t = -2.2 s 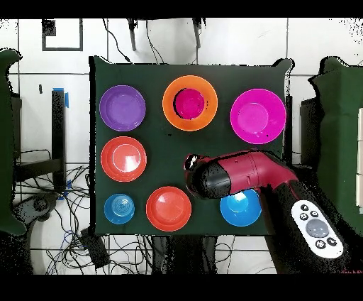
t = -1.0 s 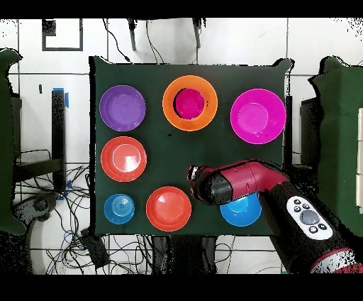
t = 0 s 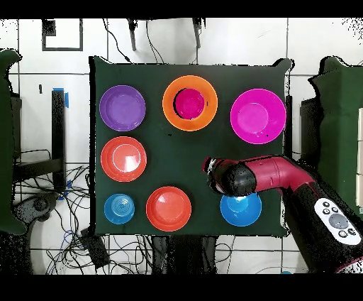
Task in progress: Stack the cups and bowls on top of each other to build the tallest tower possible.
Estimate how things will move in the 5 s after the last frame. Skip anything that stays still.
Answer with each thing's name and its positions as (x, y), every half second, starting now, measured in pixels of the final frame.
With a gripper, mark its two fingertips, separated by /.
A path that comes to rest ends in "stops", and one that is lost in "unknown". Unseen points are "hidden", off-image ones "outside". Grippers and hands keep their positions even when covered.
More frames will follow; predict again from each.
gripper: (209, 163)/(219, 167) (208, 154)/(218, 157) (212, 141)/(223, 144) (220, 124)/(231, 127) (224, 114)/(235, 117) (226, 106)/(237, 109) (229, 101)/(241, 103) (227, 102)/(238, 104) (222, 106)/(233, 108) (220, 108)/(231, 110) (220, 109)/(231, 111)

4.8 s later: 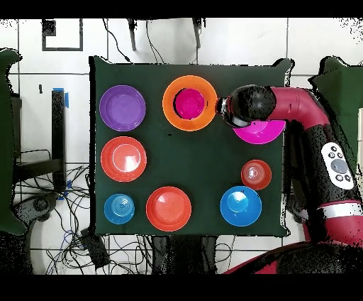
large magenta bowl: (258, 116) (258, 116) (258, 116) (257, 118) (256, 120) (258, 121) (259, 122) (259, 122) (255, 121) (262, 122) (263, 122)
gripper: (220, 109)/(231, 111) (220, 109)/(231, 111) (220, 111)/(231, 113) (218, 111)/(228, 112) (220, 108)/(230, 110) (222, 109)/(233, 110) (226, 113)/(237, 115) (227, 117)/(238, 118) (223, 117)/(233, 118) (236, 112)/(239, 113) (237, 113)/(240, 113)

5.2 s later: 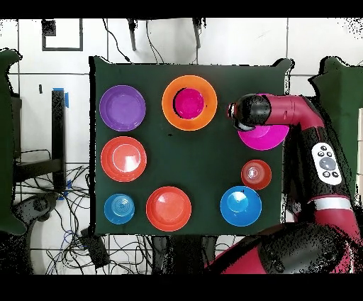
large magenta bowl: (263, 122) (264, 119) (264, 117) (265, 115) (259, 115) (248, 113) (243, 112) (240, 111) (237, 111) stops
gripper: (237, 113)/(240, 113) (240, 112)/(240, 112) (240, 110)/(240, 110) (240, 109)/(240, 109) (232, 109)/(232, 109) (221, 107)/(221, 107) (216, 106)/(216, 106) (213, 106)/(213, 106) (209, 106)/(209, 106) (208, 106)/(208, 106) (210, 107)/(210, 107)

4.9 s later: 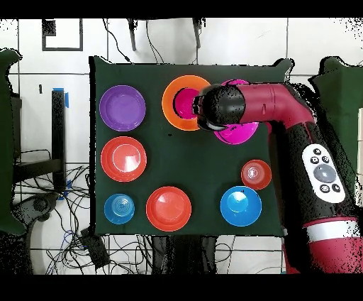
large magenta bowl: (236, 112) (239, 114) (240, 114) (240, 114) (240, 114) (240, 115) (240, 115) (239, 115) (235, 113) (227, 113) (218, 116)
gripper: (209, 107)/(209, 107) (213, 109)/(213, 109) (213, 109)/(213, 109) (213, 109)/(213, 109) (213, 109)/(213, 109) (213, 109)/(213, 109) (213, 109)/(213, 109) (212, 109)/(212, 109) (209, 108)/(209, 108) (198, 108)/(198, 108) (187, 117)/(187, 117)

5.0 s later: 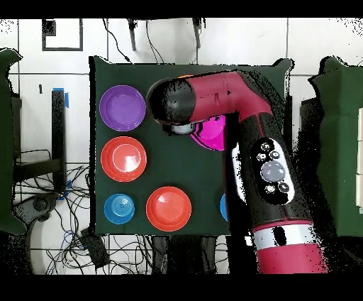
large magenta bowl: (218, 116) (212, 114) (217, 113) (220, 104) (221, 99) (223, 102) (223, 106) (217, 106) (210, 105) (210, 105) (209, 102)
gripper: (187, 117)/(187, 117) (184, 117)/(184, 117) (192, 114)/(192, 114) (195, 102)/(195, 102) (192, 98)/(192, 98) (193, 103)/(193, 103) (194, 105)/(194, 105) (188, 104)/(188, 104) (182, 102)/(182, 102) (183, 100)/(183, 100) (183, 97)/(183, 97)

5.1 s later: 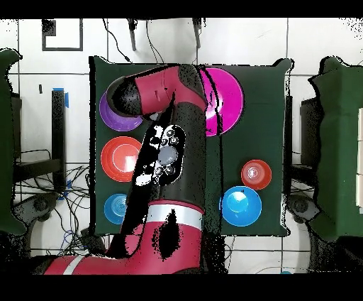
large magenta bowl: (209, 102) (203, 101) (201, 102) (205, 103) (205, 103) (202, 102) (198, 101) (197, 99) (198, 97) (197, 95) (194, 93)
gripper: (183, 97)/(183, 97) (177, 96)/(177, 96) (176, 97)/(176, 97) (180, 97)/(180, 97) (181, 97)/(181, 97) (179, 95)/(179, 95) (174, 95)/(174, 95) (173, 93)/(173, 93) (174, 91)/(174, 91) (174, 90)/(174, 90) (171, 87)/(171, 87)

